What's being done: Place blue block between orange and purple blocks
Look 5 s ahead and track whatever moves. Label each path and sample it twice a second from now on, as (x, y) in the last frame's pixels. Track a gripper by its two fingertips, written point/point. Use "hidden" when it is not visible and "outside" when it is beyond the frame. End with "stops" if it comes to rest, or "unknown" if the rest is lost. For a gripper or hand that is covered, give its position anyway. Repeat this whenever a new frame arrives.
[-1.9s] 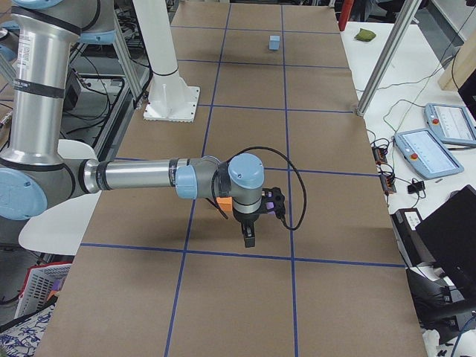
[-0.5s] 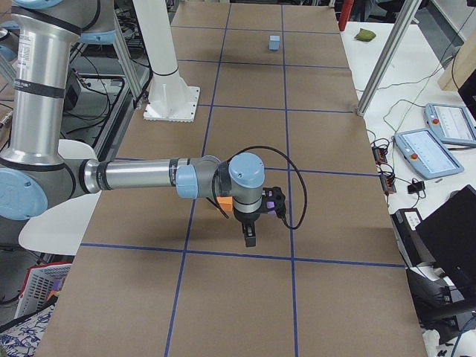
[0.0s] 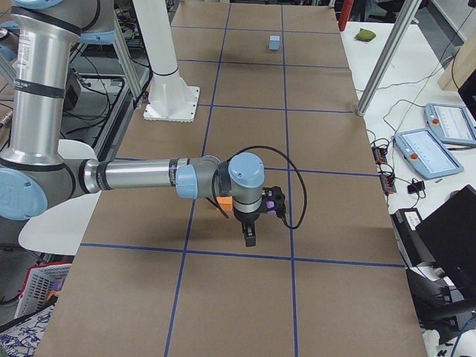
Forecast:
light blue block: (274, 42) (274, 42) (274, 42) (274, 42) (274, 42) (277, 48) (281, 57) (270, 74) (254, 92) (254, 98) (254, 102)
robot's left gripper: (269, 7)/(266, 11) (270, 22)/(268, 27) (273, 33)/(272, 40) (273, 39)/(271, 46) (271, 43)/(269, 50) (276, 47)/(275, 51) (279, 56)/(278, 60) (264, 80)/(264, 84) (247, 96)/(246, 102) (249, 100)/(248, 108) (259, 87)/(258, 97)

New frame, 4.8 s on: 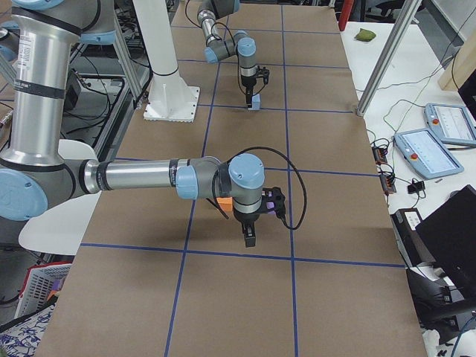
light blue block: (254, 102) (254, 102) (254, 102) hidden hidden (254, 102) (254, 102) (254, 102) (257, 103) (261, 104) (262, 120)
robot's left gripper: (252, 97)/(251, 107) (266, 63)/(264, 73) (274, 22)/(269, 31) outside outside outside stops
robot's right gripper: (245, 216)/(250, 241) (251, 203)/(257, 227) (259, 158)/(263, 179) (261, 113)/(263, 132) (254, 91)/(255, 105) (252, 89)/(253, 101) (253, 92)/(254, 103) (253, 98)/(253, 109) (254, 101)/(254, 108) (260, 101)/(261, 109) (263, 116)/(266, 124)

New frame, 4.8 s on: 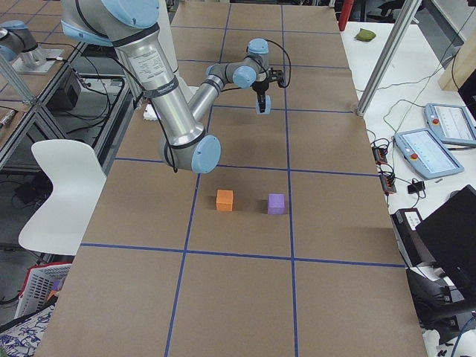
light blue block: (263, 105) (261, 138) (258, 171) (256, 196) (254, 200) (251, 203) stops
robot's right gripper: (262, 106)/(264, 114) (264, 135)/(267, 144) (256, 173)/(258, 185) (255, 194)/(255, 206) (252, 198)/(251, 210) (250, 194)/(250, 212) (252, 195)/(254, 215) (249, 199)/(254, 222) (241, 207)/(245, 231) stops

